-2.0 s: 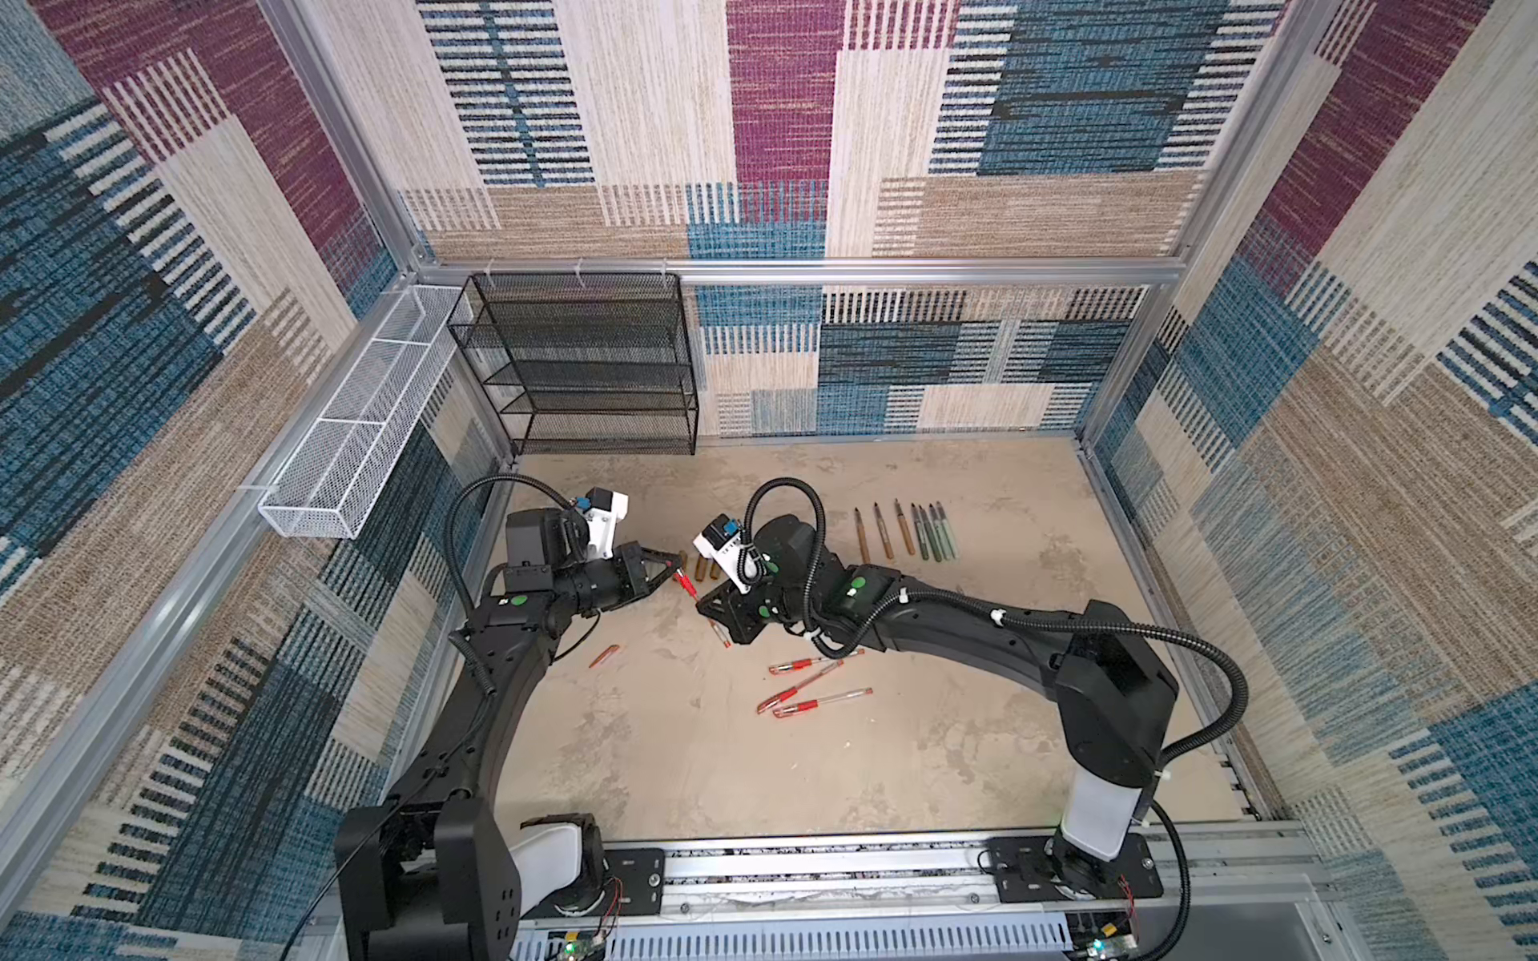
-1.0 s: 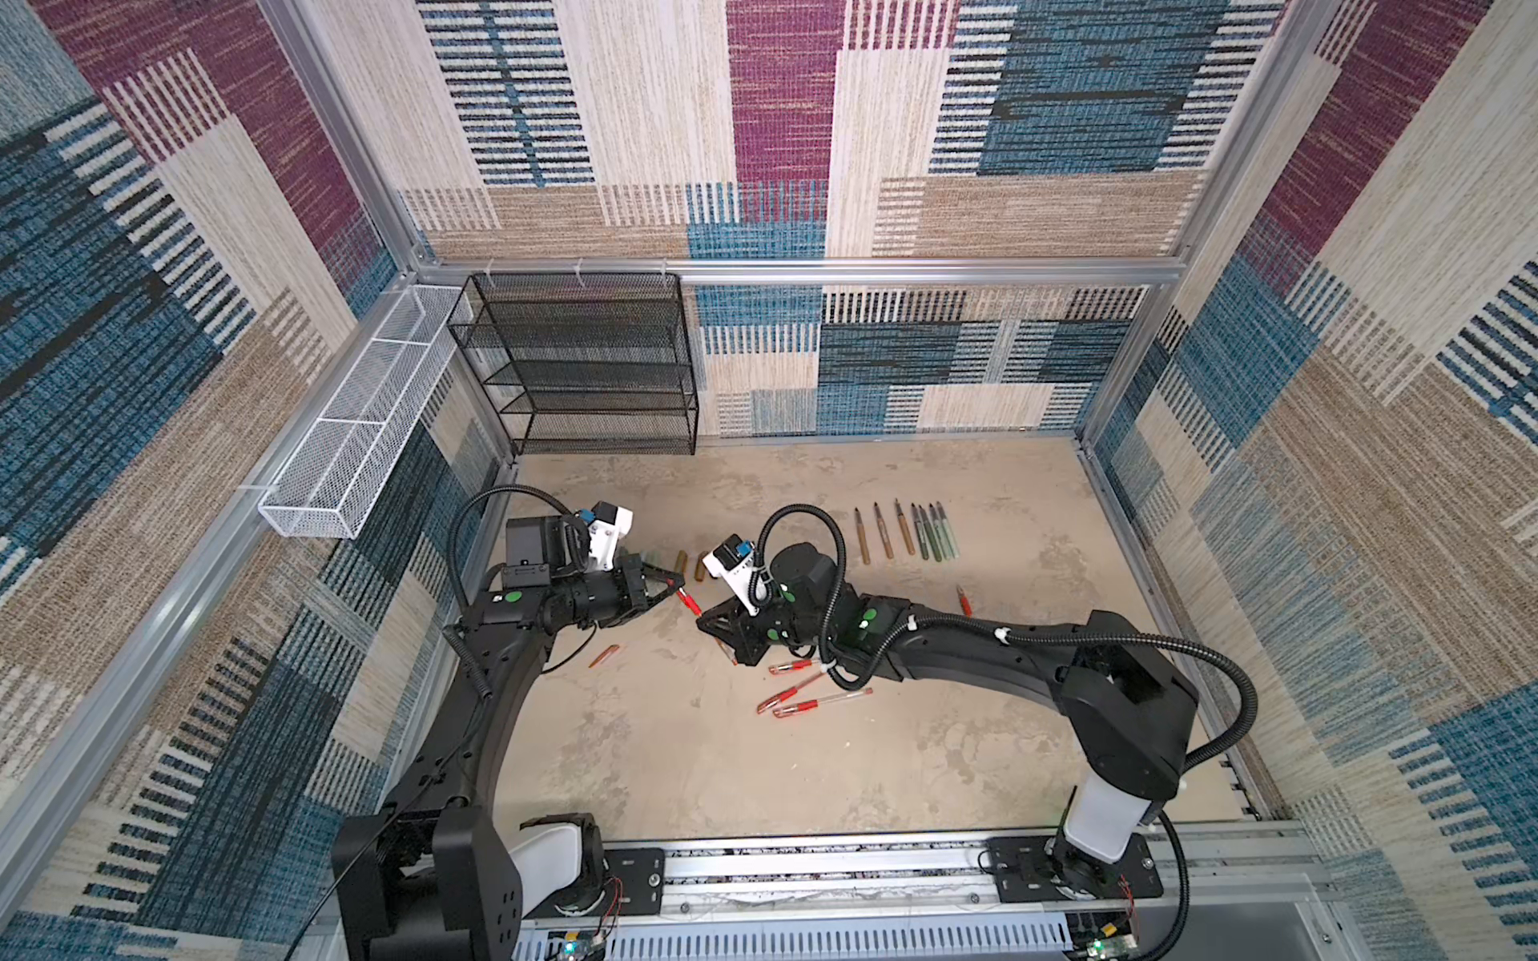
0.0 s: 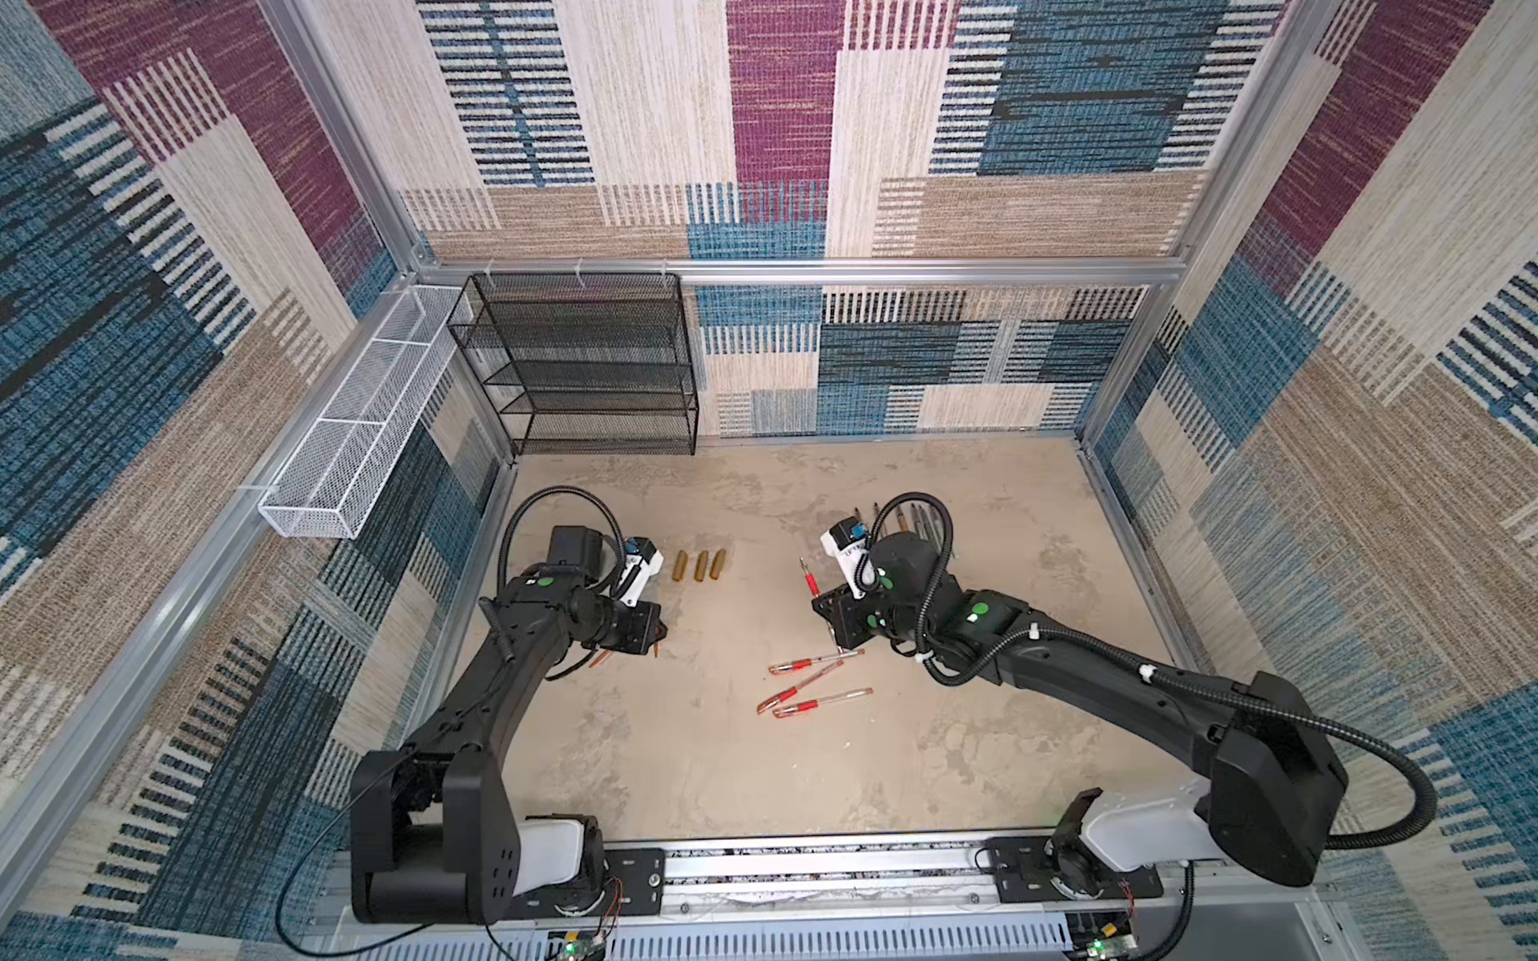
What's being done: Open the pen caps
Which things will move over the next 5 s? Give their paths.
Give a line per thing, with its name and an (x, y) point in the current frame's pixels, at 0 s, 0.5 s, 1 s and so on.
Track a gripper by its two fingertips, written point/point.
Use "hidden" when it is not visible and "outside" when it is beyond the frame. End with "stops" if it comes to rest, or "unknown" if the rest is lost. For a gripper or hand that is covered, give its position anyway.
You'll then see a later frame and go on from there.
red pen body: (824, 601) (877, 593) (887, 601) (890, 600) (900, 602) (922, 616) (944, 630) stops
red pen cap: (656, 646) (637, 665) (621, 660) stops
robot's left gripper: (658, 631)/(663, 632) (644, 658)/(648, 659) (628, 656)/(632, 657) (609, 644)/(633, 653) (625, 626)/(650, 636) (636, 617)/(672, 630) (612, 601)/(666, 608) (597, 595)/(656, 594) stops
robot's right gripper: (815, 604)/(818, 602) (867, 593)/(871, 591) (878, 600)/(882, 599) (881, 599)/(885, 597) (890, 600)/(894, 599) (918, 623)/(922, 623) (939, 628)/(944, 627) (946, 628)/(950, 628) (943, 625)/(950, 625) (940, 612)/(955, 612) (883, 613)/(907, 607)

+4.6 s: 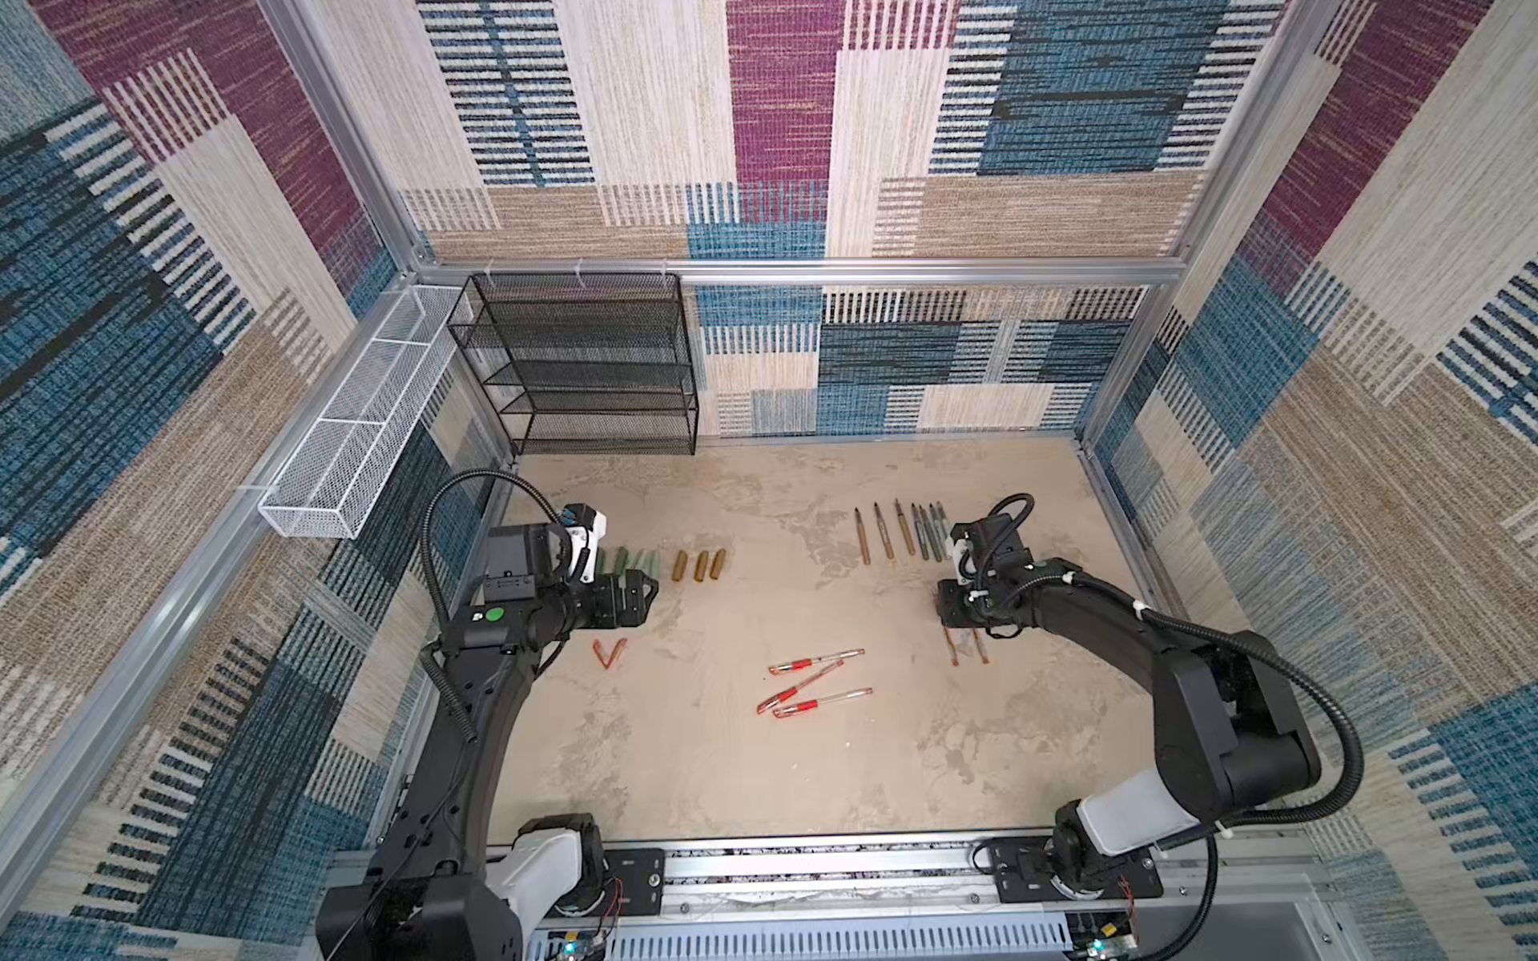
red pen body: (822, 658) (822, 658) (822, 658) (822, 658) (821, 652) (820, 629) (822, 593) (793, 580) (773, 587) (759, 591) (759, 589)
red pen cap: (786, 668) (786, 668) (786, 668) (786, 668) (785, 654) (785, 617) (790, 572) (768, 549) (751, 550) (740, 555) (738, 553)
robot's left gripper: (597, 587)/(655, 587) (597, 586)/(655, 586) (595, 585)/(653, 585) (594, 583)/(652, 583) (594, 583)/(652, 582) (594, 569)/(652, 570) (629, 533)/(678, 533) (698, 541)/(730, 536) (731, 546)/(750, 542) stops
robot's right gripper: (939, 610)/(954, 610) (874, 615)/(899, 606) (819, 640)/(837, 619) (812, 667)/(825, 646) (816, 663)/(826, 646) (817, 636)/(819, 633) (820, 594)/(822, 591) (793, 581)/(796, 579) (765, 584)/(768, 582) (754, 582)/(757, 580) (753, 588)/(755, 586)

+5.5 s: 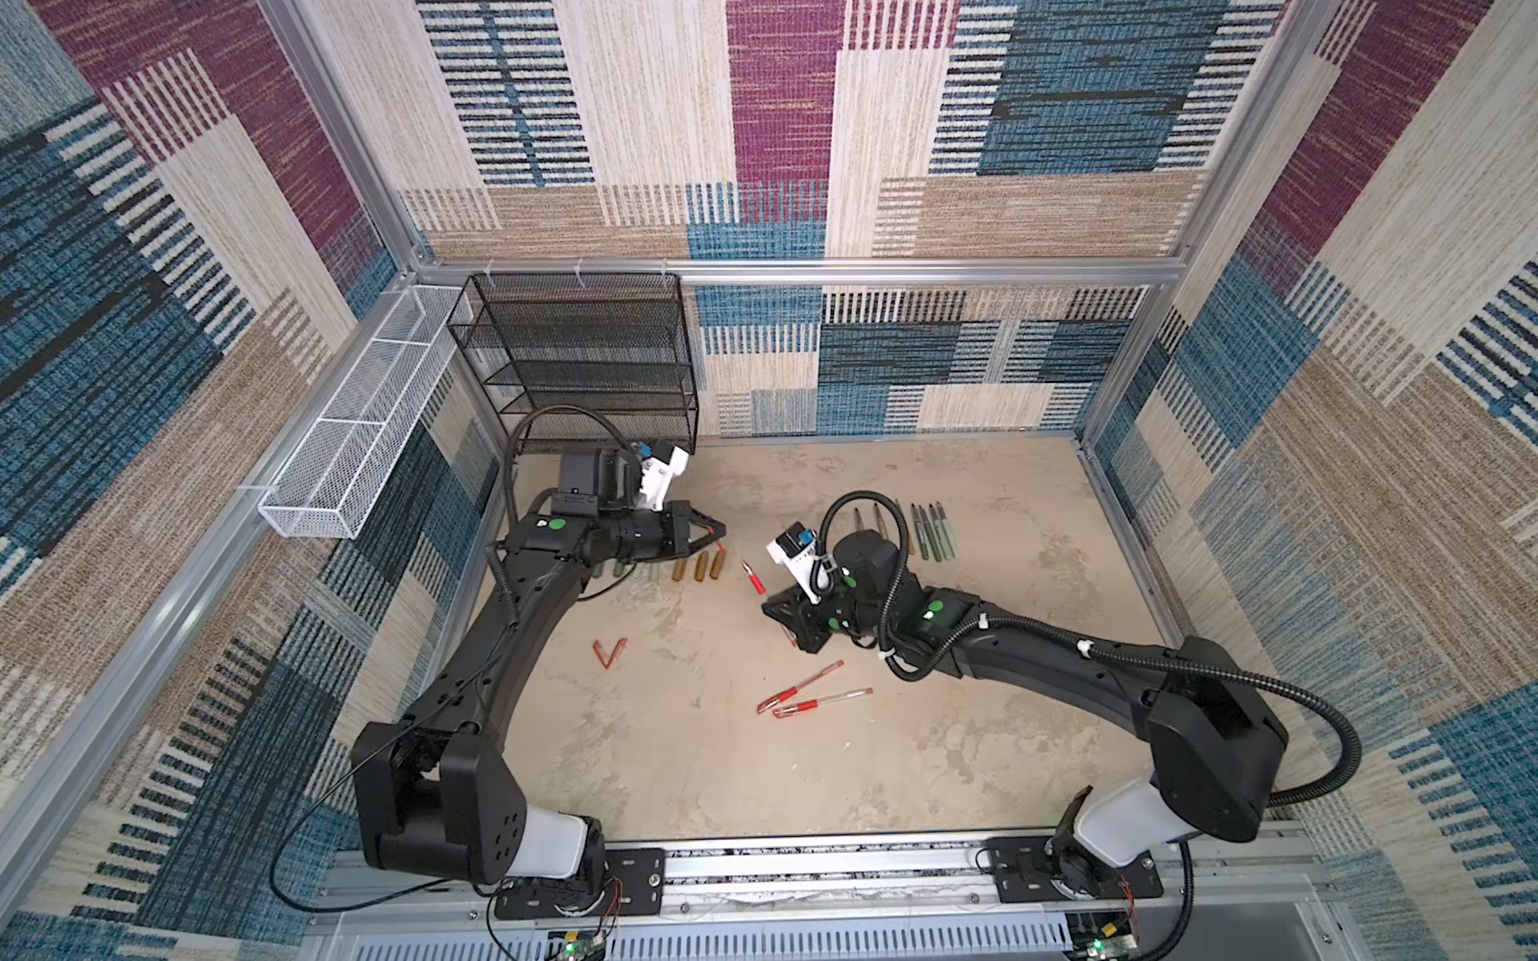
red pen body: (769, 601) (815, 613) (859, 602) (893, 602) (900, 607) (904, 618) (909, 631) (925, 639) (931, 641) (923, 637) (918, 638)
red pen cap: (721, 533) (686, 549) (666, 598) (652, 643) (642, 658) stops
robot's left gripper: (721, 532)/(724, 531) (692, 530)/(696, 530) (664, 601)/(668, 602) (649, 642)/(653, 643) (645, 652)/(650, 653) (632, 652)/(646, 655) (629, 622)/(653, 628) (632, 622)/(671, 630) stops
robot's right gripper: (765, 606)/(768, 603) (807, 618)/(810, 615) (858, 597)/(862, 595) (884, 604)/(888, 603) (893, 613)/(897, 612) (897, 624)/(901, 623) (899, 635)/(904, 634) (920, 640)/(925, 640) (929, 639)/(933, 639) (922, 634)/(932, 634) (913, 609)/(931, 608)

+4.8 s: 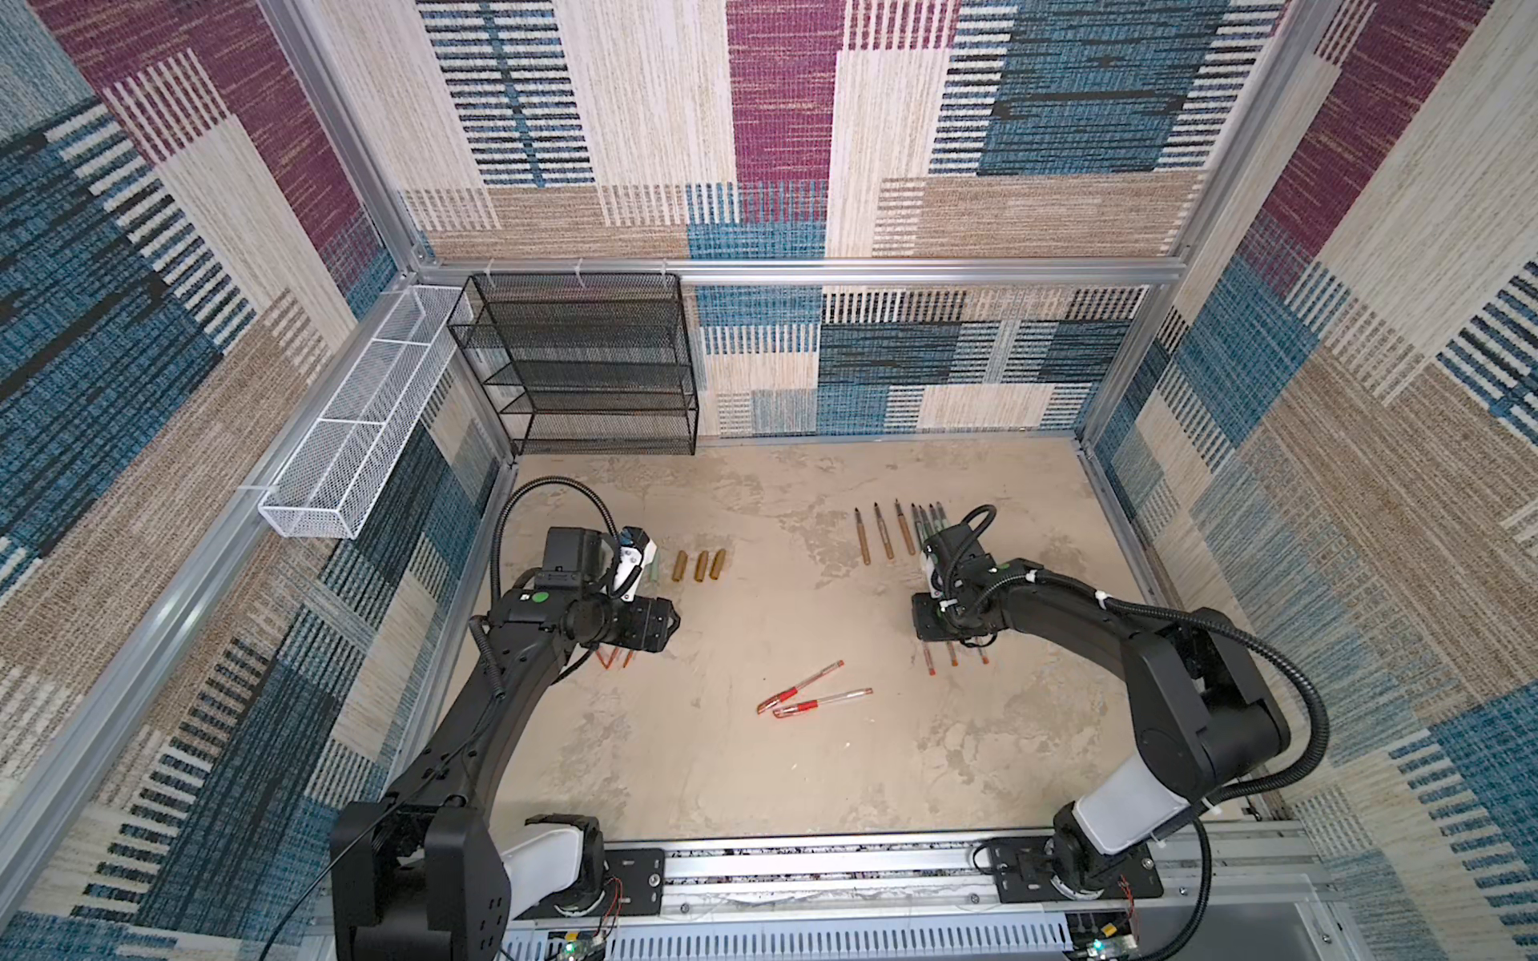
red pen body: (805, 682) (805, 682) (805, 682) (805, 682) (799, 667) (796, 655) (785, 626) (771, 589) (752, 596) (743, 601) (738, 602)
red pen cap: (771, 702) (771, 702) (771, 702) (771, 702) (760, 667) (757, 644) (753, 601) (750, 548) (731, 557) stops
robot's left gripper: (632, 613)/(677, 622) (621, 607)/(675, 618) (614, 607)/(672, 618) (612, 606)/(670, 617) (610, 606)/(668, 616) (610, 595)/(668, 606) (615, 540)/(673, 549) (680, 544)/(715, 545) (715, 548)/(733, 549) stops
robot's right gripper: (919, 626)/(934, 626) (891, 592)/(919, 586) (822, 642)/(839, 614) (809, 683)/(817, 655) (807, 677)/(811, 660) (804, 664)/(805, 660) (795, 636)/(797, 632) (773, 603)/(777, 600) (755, 607)/(758, 605) (741, 610)/(744, 607) (727, 606)/(738, 597)

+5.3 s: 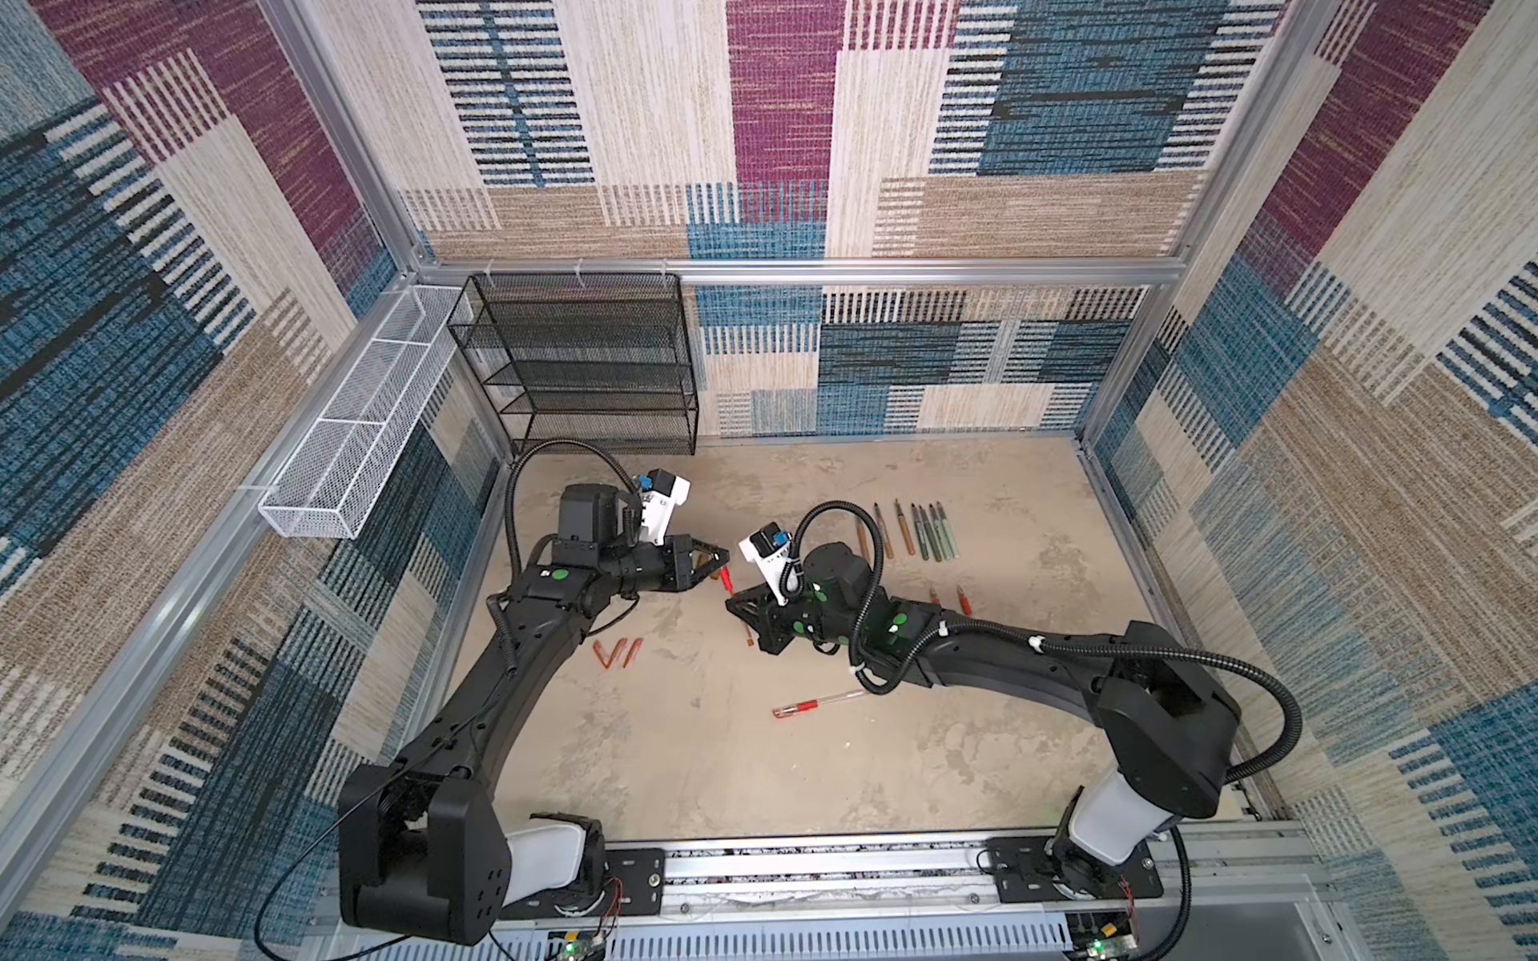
red pen body: (735, 603) (743, 617) (768, 629) (808, 637) (854, 642) (877, 645) (883, 646) (889, 646) stops
red pen cap: (719, 565) (716, 577) (679, 569) (663, 596) (660, 637) (658, 654) stops
robot's left gripper: (723, 555)/(726, 555) (717, 567)/(720, 566) (678, 540)/(682, 539) (657, 622)/(662, 622) (660, 650)/(665, 649) (658, 652)/(664, 652) (646, 647)/(669, 647) (640, 625)/(676, 630) (622, 609)/(667, 612) stops
robot's right gripper: (729, 605)/(731, 603) (734, 621)/(737, 618) (761, 649)/(764, 647) (821, 635)/(825, 633) (860, 643)/(864, 643) (875, 649)/(878, 648) (880, 650)/(883, 650) (886, 649)/(889, 649) (891, 644)/(898, 644) (890, 633)/(906, 633) (873, 621)/(901, 615)

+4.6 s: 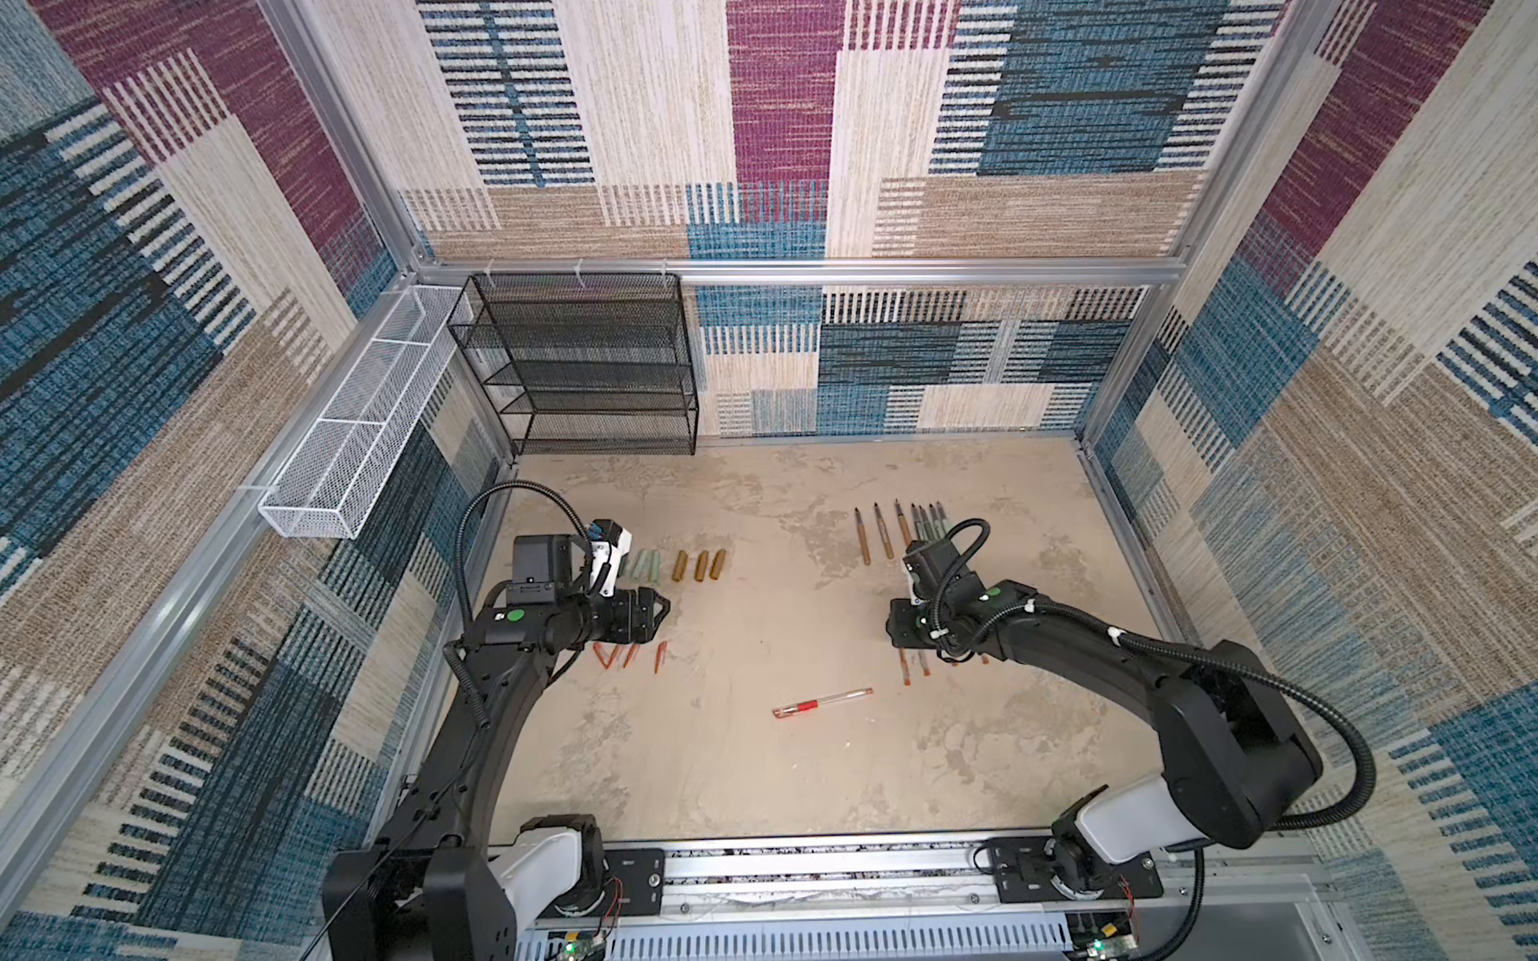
red pen body: (827, 699) (827, 699) (827, 699) (827, 699) (816, 681) (797, 650) (779, 620) (742, 619) (722, 631) (720, 631) (729, 646)
red pen cap: (788, 711) (788, 711) (788, 711) (788, 711) (779, 684) (763, 639) (747, 593) (714, 587) (692, 596) stops
robot's left gripper: (622, 602)/(667, 606) (619, 601)/(666, 605) (617, 601)/(664, 604) (617, 601)/(664, 604) (618, 601)/(663, 604) (621, 600)/(666, 603) (669, 591)/(702, 591) (694, 584)/(716, 580) (701, 581)/(708, 580) stops
robot's right gripper: (888, 627)/(908, 627) (868, 623)/(896, 614) (826, 672)/(847, 641) (819, 710)/(830, 679) (824, 708)/(830, 690) (814, 669)/(816, 666) (774, 622)/(776, 619) (734, 619)/(736, 617) (717, 629)/(719, 626) (710, 631)/(719, 618) (715, 635)/(717, 631)

